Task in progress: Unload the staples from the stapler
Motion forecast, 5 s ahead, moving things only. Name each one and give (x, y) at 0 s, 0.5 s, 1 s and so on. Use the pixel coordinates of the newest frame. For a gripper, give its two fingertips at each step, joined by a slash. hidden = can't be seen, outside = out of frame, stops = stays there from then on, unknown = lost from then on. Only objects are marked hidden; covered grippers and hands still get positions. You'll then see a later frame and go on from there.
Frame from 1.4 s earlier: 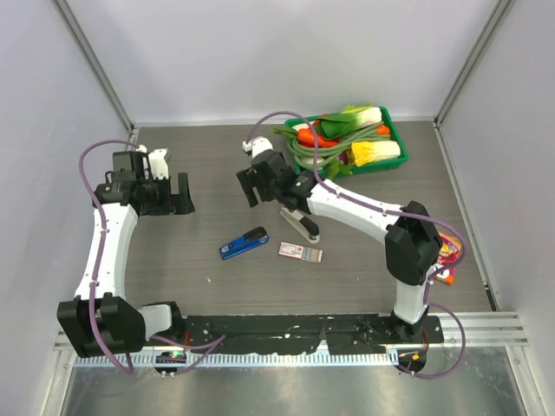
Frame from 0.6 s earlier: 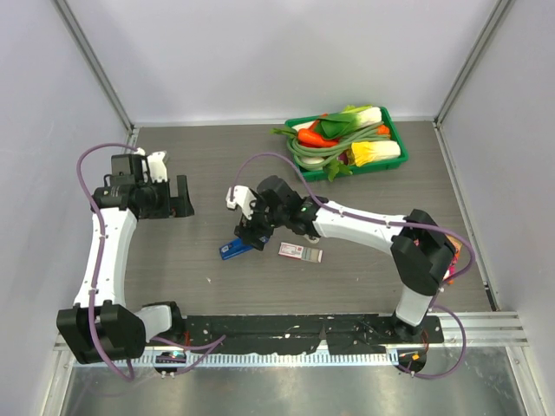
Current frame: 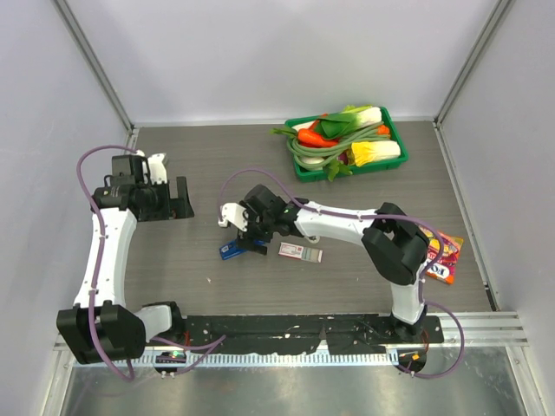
blue stapler: (244, 244) (241, 235) (239, 226) (234, 211) (219, 208) (214, 201) (212, 197) (219, 203) (226, 210) (235, 222) (237, 223)
robot's left gripper: (162, 216)/(192, 213) (162, 217)/(192, 214) (165, 217)/(195, 216) (179, 224)/(206, 225) (194, 223)/(215, 225) (209, 224)/(225, 228) (214, 224)/(219, 226) (204, 229)/(208, 231) (201, 229)/(205, 231) (198, 222)/(200, 225) (198, 222)/(200, 225)
robot's right gripper: (251, 249)/(253, 223) (251, 240)/(252, 231) (247, 236)/(251, 229) (237, 213)/(244, 209) (222, 209)/(230, 207) (217, 206)/(225, 204) (215, 207)/(222, 206) (224, 217)/(231, 215) (238, 229)/(246, 225) (259, 239)/(266, 234) (265, 245)/(272, 240)

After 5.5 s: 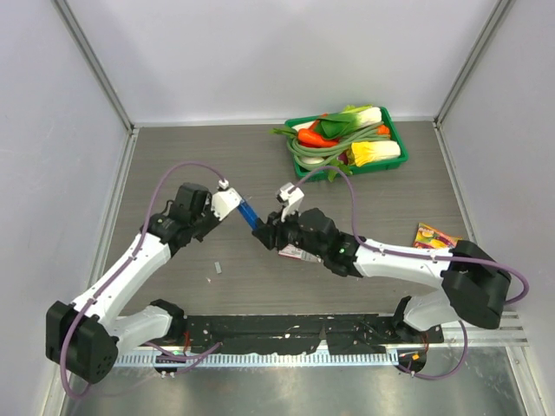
beige and black stapler: hidden hidden hidden (300, 224) (300, 224) (300, 224) (300, 224) (300, 224) (301, 221) (259, 210) (233, 210)
robot's left gripper: (202, 219)/(207, 225) (200, 221)/(216, 236) (175, 210)/(196, 217) (175, 217)/(197, 223) (175, 215)/(197, 221) (172, 217)/(196, 223) (166, 216)/(198, 223) (162, 217)/(194, 224) (163, 217)/(195, 225) (182, 222)/(211, 230) (206, 226)/(228, 239)
robot's right gripper: (255, 231)/(262, 226) (246, 211)/(254, 207) (225, 197)/(232, 192) (218, 197)/(226, 191) (224, 206)/(241, 195) (288, 192)/(312, 184) (301, 217)/(324, 207) (297, 229)/(317, 218) (304, 228)/(312, 223) (269, 217)/(277, 213) (236, 222)/(243, 219)

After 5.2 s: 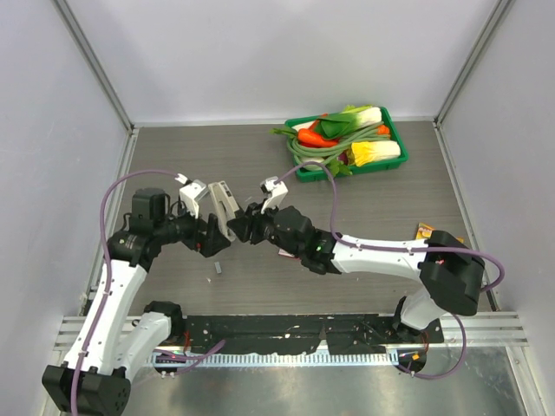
beige and black stapler: (225, 211) (225, 208) (225, 208) (233, 213) (235, 223) (239, 230) (239, 230) (232, 238) (214, 228) (205, 220) (201, 217)
small staple strip: hidden hidden hidden hidden hidden (231, 250) (244, 242) stops
robot's left gripper: (210, 227)/(230, 241) (214, 228)/(228, 241) (222, 235)/(225, 238) (213, 232)/(214, 233) (201, 228)/(202, 229) (200, 226)/(201, 228) (199, 206)/(212, 220) (181, 204)/(204, 216) (166, 208)/(192, 215) (162, 217)/(189, 222) (155, 217)/(182, 219)
robot's right gripper: (230, 221)/(238, 218) (226, 221)/(233, 219) (223, 226)/(230, 224) (239, 235)/(245, 233) (253, 243)/(259, 239) (266, 248)/(272, 243) (253, 226)/(260, 221) (218, 210)/(225, 205) (191, 205)/(198, 199) (184, 202)/(191, 196) (192, 213)/(207, 200)

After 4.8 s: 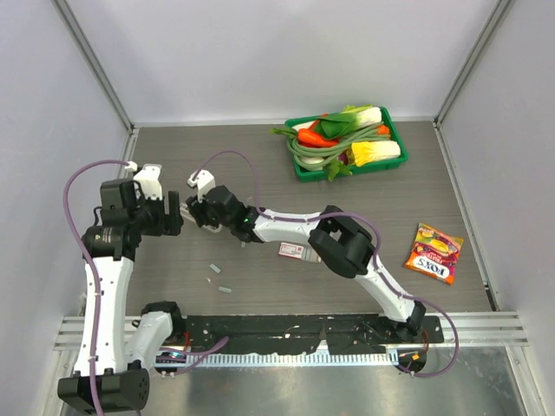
robot's left gripper: (155, 218)/(182, 220) (156, 219)/(183, 220) (161, 222)/(188, 227) (164, 225)/(189, 232) (164, 225)/(190, 232) (163, 224)/(189, 231) (162, 222)/(188, 230) stops
robot's right gripper: (191, 212)/(202, 202) (206, 209)/(223, 196) (249, 238)/(269, 228) (238, 264)/(255, 251) (230, 287)/(239, 268) (225, 297)/(232, 277) (225, 298)/(231, 281) (227, 289)/(228, 286) (242, 281)/(244, 278) (292, 252)/(295, 251) (310, 258)/(314, 257)

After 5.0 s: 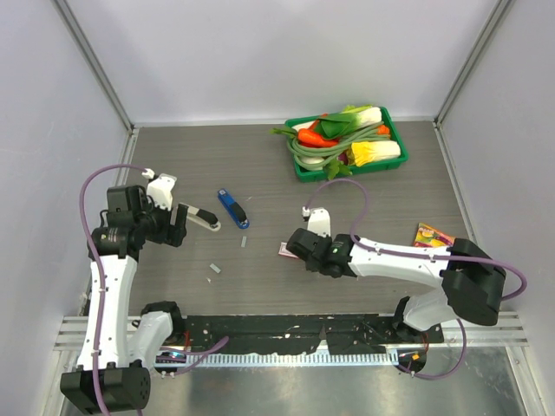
robot's right gripper: (313, 259)/(316, 258) (317, 260)/(320, 259) (315, 259)/(318, 259) (313, 256)/(316, 255) (312, 254)/(315, 254) (312, 253)/(315, 253) (314, 256)/(318, 256) (316, 255)/(319, 255) (313, 253)/(317, 253) (310, 253)/(319, 252) (311, 244)/(311, 244)

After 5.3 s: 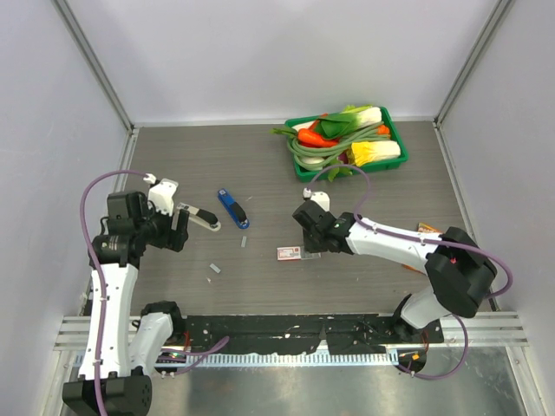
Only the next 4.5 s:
robot's right gripper: (309, 246)/(310, 246) (312, 250)/(312, 250) (296, 238)/(297, 238) (246, 241)/(259, 238) (240, 240)/(257, 237) (238, 240)/(254, 236) (239, 244)/(251, 241) (244, 243)/(248, 242) (251, 245)/(255, 244) (299, 242)/(303, 242)

